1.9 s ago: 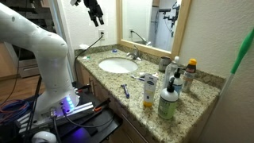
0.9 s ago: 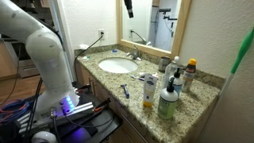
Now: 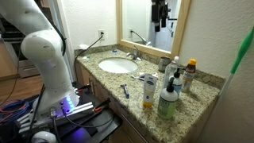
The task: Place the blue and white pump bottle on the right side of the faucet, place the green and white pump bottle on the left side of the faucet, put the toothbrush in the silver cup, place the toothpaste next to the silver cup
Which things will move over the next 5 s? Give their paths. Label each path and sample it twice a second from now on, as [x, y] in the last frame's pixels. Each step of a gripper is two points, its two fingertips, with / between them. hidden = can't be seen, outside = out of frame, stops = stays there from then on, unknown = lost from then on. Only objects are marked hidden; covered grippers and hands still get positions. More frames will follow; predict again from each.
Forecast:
blue and white pump bottle: [176, 85] [176, 85] [176, 85] [176, 85] [176, 85] [176, 85] [176, 85] [176, 84] [177, 80] [185, 57] [184, 37]
gripper: [159, 31]/[164, 27] [170, 47]/[180, 43] [170, 55]/[180, 52] [175, 69]/[183, 66] [175, 71]/[183, 68] [175, 73]/[183, 70] [173, 76]/[181, 73] [175, 77]/[179, 75] [177, 75]/[179, 73] [190, 40]/[192, 38] [188, 30]/[190, 29]

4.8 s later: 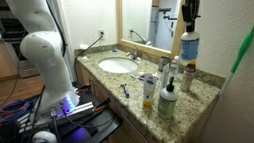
blue and white pump bottle: [190, 44] [175, 27] [166, 28] [156, 35] [150, 38] [146, 41] [144, 50] [144, 53] [144, 55] stops
gripper: [191, 31]/[193, 29] [175, 16]/[175, 15] [166, 18]/[166, 17] [153, 29]/[153, 29] [150, 32]/[150, 32] [148, 33]/[147, 32] [144, 44]/[144, 44] [144, 47]/[144, 46] [144, 49]/[145, 48] [146, 50]/[146, 48] [145, 41]/[146, 40]

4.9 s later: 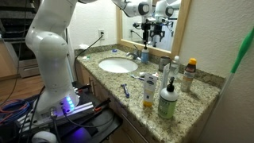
gripper: [145, 44]/[146, 43] [144, 28]/[144, 30] [148, 22]/[147, 27] [151, 24]/[148, 29] [181, 37]/[168, 42] [188, 46]/[171, 49] [210, 53]/[183, 55] [208, 58]/[179, 60] [187, 72]/[163, 69] [182, 88]/[156, 80] [182, 84]/[159, 76]

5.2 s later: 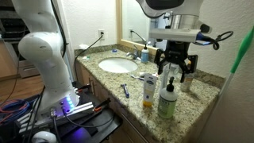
green and white pump bottle: [167, 101] [167, 101] [168, 100] [169, 98] [171, 86] [173, 53] [163, 35] [146, 21] [138, 20] [129, 20] [122, 21]
gripper: [182, 82]/[161, 75] [185, 85]/[163, 78] [180, 85]/[165, 80] [174, 84]/[170, 83] [181, 72]/[176, 71] [180, 29]/[175, 30] [165, 5]/[161, 6] [150, 1]/[147, 2] [137, 2]/[135, 3] [134, 5]/[132, 6] [113, 1]/[111, 2]

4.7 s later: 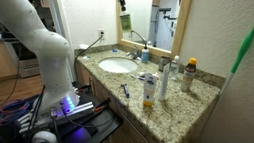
green and white pump bottle: [126, 20] [120, 22] [114, 24] [114, 27] [117, 33] [119, 39] [123, 44] [124, 46] [125, 48] stops
gripper: [125, 5]/[123, 6] [113, 2]/[111, 2] [112, 12]/[111, 12] [114, 15]/[112, 16] [118, 23]/[116, 24] [120, 30]/[118, 30] [124, 36]/[122, 36] [124, 38]/[123, 38] [126, 40]/[125, 40] [127, 42]/[126, 42] [129, 39]/[125, 39]

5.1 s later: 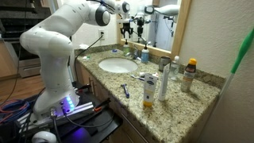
gripper: [129, 38]/[125, 38] [128, 29]/[120, 29] [129, 11]/[119, 13] [135, 12]/[126, 11] [135, 13]/[127, 13] [153, 23]/[146, 21] [154, 29]/[146, 29] [148, 25]/[140, 25] [158, 37]/[151, 35] [154, 46]/[146, 42] [147, 56]/[141, 52]

